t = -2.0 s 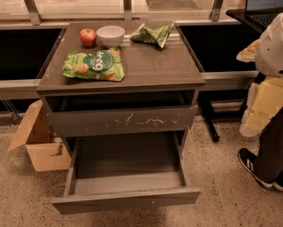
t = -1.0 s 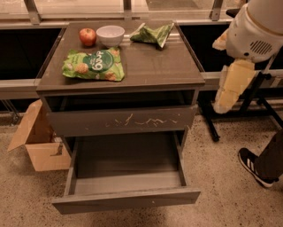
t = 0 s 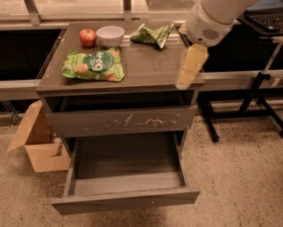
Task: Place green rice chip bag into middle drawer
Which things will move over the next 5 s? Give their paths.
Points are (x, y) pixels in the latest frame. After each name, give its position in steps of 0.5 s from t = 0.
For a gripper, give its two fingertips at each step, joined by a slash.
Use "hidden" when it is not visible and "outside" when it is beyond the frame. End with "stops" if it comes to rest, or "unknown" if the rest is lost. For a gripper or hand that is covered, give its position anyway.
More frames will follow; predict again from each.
robot gripper with yellow fingers: (181, 87)/(180, 30) (157, 79)/(157, 26) (133, 75)/(137, 27) (120, 73)/(123, 25) (113, 71)/(117, 23) (101, 73)/(103, 27) (90, 74)/(88, 31) (87, 77)/(88, 39) (84, 79)/(88, 47) (85, 73)/(87, 52) (84, 64)/(88, 51)

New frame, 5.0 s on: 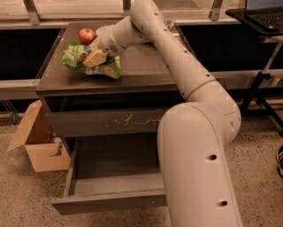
green rice chip bag: (92, 60) (89, 56) (89, 60) (94, 60) (100, 77) (102, 84) (104, 91) (116, 112) (128, 132) (136, 148) (139, 153)
robot gripper with yellow fingers: (84, 64)/(88, 51) (82, 60)/(85, 48) (82, 64)/(85, 51) (88, 66)/(91, 51) (92, 82)/(96, 67) (95, 89)/(98, 74) (97, 96)/(100, 82) (108, 116)/(112, 102) (119, 136)/(123, 123) (127, 151)/(132, 138) (130, 155)/(134, 144)

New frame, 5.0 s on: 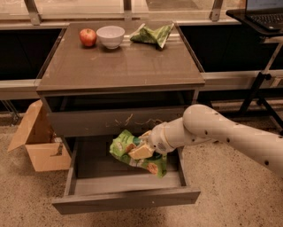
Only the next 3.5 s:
green rice chip bag: (139, 153) (143, 157) (146, 160) (149, 162) (151, 162) stops
robot gripper with yellow fingers: (130, 155)/(134, 144) (134, 158)/(138, 147) (138, 160)/(142, 150) (141, 161)/(145, 152) (143, 161)/(146, 152) (143, 161)/(148, 152) (142, 161)/(151, 149) (141, 166)/(155, 145)

